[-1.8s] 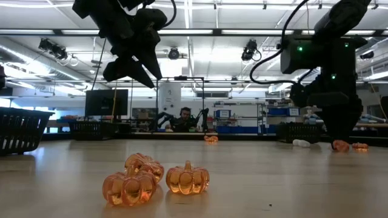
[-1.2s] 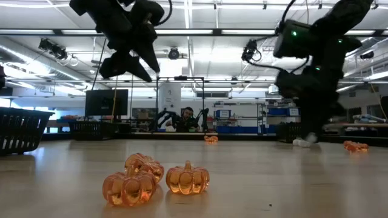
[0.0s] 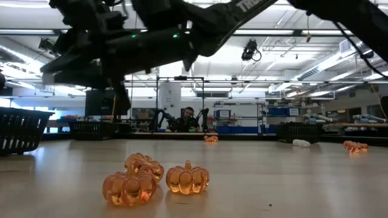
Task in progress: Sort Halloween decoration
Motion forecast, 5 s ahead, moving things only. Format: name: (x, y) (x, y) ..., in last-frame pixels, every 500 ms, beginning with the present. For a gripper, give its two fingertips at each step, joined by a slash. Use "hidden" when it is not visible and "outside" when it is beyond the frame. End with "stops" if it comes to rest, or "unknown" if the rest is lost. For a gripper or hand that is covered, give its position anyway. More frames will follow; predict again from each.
small white decoration: (298, 143) (298, 143) (298, 143) (298, 143) (298, 143) (298, 143) (298, 143) (271, 131) (215, 95) hidden hidden
robot's left gripper: (106, 58)/(113, 50) (97, 60)/(104, 51) (97, 61)/(103, 54) (101, 60)/(107, 54) (110, 67)/(116, 61) (114, 78)/(120, 73) (115, 78)/(122, 73) (115, 78)/(122, 72) (105, 76)/(110, 70) (98, 61)/(101, 53) (88, 53)/(89, 43)
robot's right gripper: (43, 69)/(48, 76) (20, 73)/(44, 94) (116, 83)/(133, 94) (196, 81)/(207, 91) (267, 109)/(276, 111) (298, 135)/(303, 134) (298, 147)/(302, 146) (289, 144)/(291, 144) (201, 80)/(204, 84) (118, 59)/(122, 66) (24, 59)/(35, 72)

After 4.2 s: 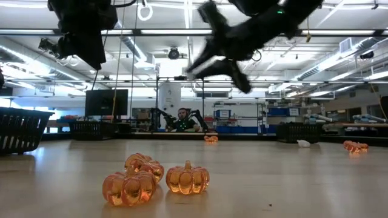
small white decoration: (304, 144) (304, 144) (304, 144) (304, 144) (304, 144) (304, 144) (308, 144) (318, 144) stops
robot's left gripper: (99, 70)/(104, 64) (95, 57)/(98, 48) (82, 51)/(82, 40) (91, 38)/(87, 26) (112, 38)/(108, 25) (120, 73)/(117, 65) (128, 79)/(128, 71) (136, 83)/(137, 76) (136, 83)/(137, 77) (138, 84)/(138, 79) (138, 87)/(139, 81)
robot's right gripper: (186, 73)/(189, 79) (77, 54)/(82, 61) (3, 65)/(25, 85) (140, 73)/(155, 81) (257, 102)/(263, 103) (309, 131)/(311, 129) (304, 142)/(305, 140) (312, 147)/(314, 145) (306, 142)/(315, 139) (316, 150)/(327, 146) (318, 150)/(321, 150)

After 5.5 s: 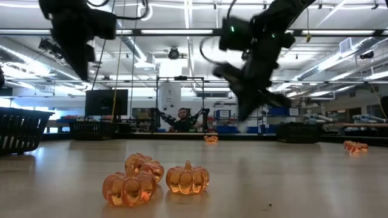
small white decoration: (242, 127) (97, 67) (5, 55) hidden hidden hidden hidden hidden hidden hidden hidden
robot's left gripper: (87, 82)/(84, 76) (66, 48)/(64, 37) (62, 47)/(60, 36) (77, 55)/(77, 46) (104, 79)/(108, 69) (159, 75)/(164, 64) (208, 85)/(218, 76) (205, 125)/(215, 123) (183, 113)/(191, 112) (155, 78)/(160, 73) (155, 68)/(161, 64)
robot's right gripper: (240, 126)/(240, 126) (104, 59)/(104, 59) (7, 61)/(23, 76) (104, 45)/(127, 62) (196, 48)/(206, 54) (217, 3)/(218, 24) outside (241, 35)/(243, 50) (237, 100)/(242, 107) (213, 132)/(216, 132) (208, 141)/(212, 142)

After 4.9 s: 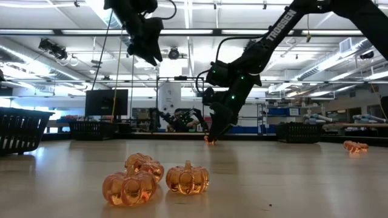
translucent orange pumpkin: (210, 140) (213, 138) (222, 126) (244, 131) (270, 139) (280, 140) (281, 139) (281, 130) (277, 130) (270, 139) (267, 140)
black plastic basket: (299, 133) (299, 133) (299, 133) (299, 133) (299, 133) (303, 133) (307, 133) stops
robot's left gripper: (156, 66)/(161, 61) (159, 69)/(164, 66) (161, 68)/(166, 65) (171, 90)/(176, 87) (200, 111)/(203, 108) (199, 115)/(202, 111) (200, 113)/(204, 110) (197, 113)/(201, 110) (194, 114)/(198, 111) (190, 119)/(193, 116) (191, 118)/(193, 116)
robot's right gripper: (208, 141)/(212, 142) (209, 142)/(211, 142) (214, 134)/(216, 135) (266, 109)/(267, 110) (255, 119)/(259, 119) (275, 131)/(278, 131) (279, 142)/(282, 141) (281, 142)/(282, 142) (284, 109)/(287, 109) (286, 108)/(288, 108) (265, 136)/(273, 135)

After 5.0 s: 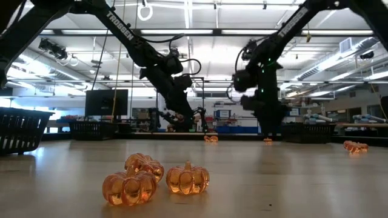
translucent orange pumpkin: (267, 140) (269, 141) (233, 138) (224, 139) (221, 139) (221, 139) (221, 139) (221, 139) (222, 140) (223, 140) (228, 140)
translucent orange pumpkin: (207, 139) (207, 139) (207, 139) (198, 139) (195, 139) stops
robot's left gripper: (191, 118)/(193, 116) (187, 121)/(189, 118) (188, 120)/(190, 118) (195, 117)/(195, 114) (207, 127)/(208, 125) (207, 135)/(208, 132) (192, 137)/(192, 134) (181, 92)/(183, 89) (179, 89)/(181, 86) stops
robot's right gripper: (265, 136)/(273, 135) (264, 144)/(271, 144) (266, 129)/(268, 129) (265, 106)/(268, 107) (242, 99)/(250, 102) (243, 99)/(251, 102) (227, 105)/(234, 109) (214, 135)/(221, 137) (218, 140)/(225, 141) (219, 142)/(224, 142) (241, 122)/(244, 122)

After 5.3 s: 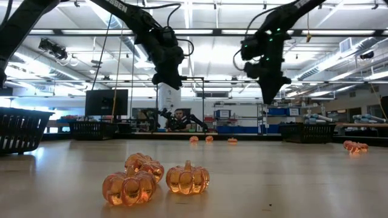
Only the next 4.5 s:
translucent orange pumpkin: (232, 140) (233, 141) (233, 142) (233, 142) (236, 140) (244, 133) hidden hidden hidden hidden
robot's left gripper: (178, 89)/(181, 86) (183, 105)/(184, 101) (182, 111)/(184, 108) (178, 113)/(181, 108) (177, 113)/(180, 108) (171, 101)/(174, 97) (172, 89)/(176, 85) (172, 90)/(176, 87) (172, 91)/(175, 87) (164, 93)/(168, 90)
robot's right gripper: (265, 104)/(267, 104) (237, 122)/(239, 123) (233, 144)/(237, 145) (228, 145)/(233, 145) (232, 146)/(235, 146) (242, 136)/(244, 136) (281, 107)/(283, 107) (296, 115)/(302, 113) (228, 109)/(236, 113) (205, 135)/(214, 134)

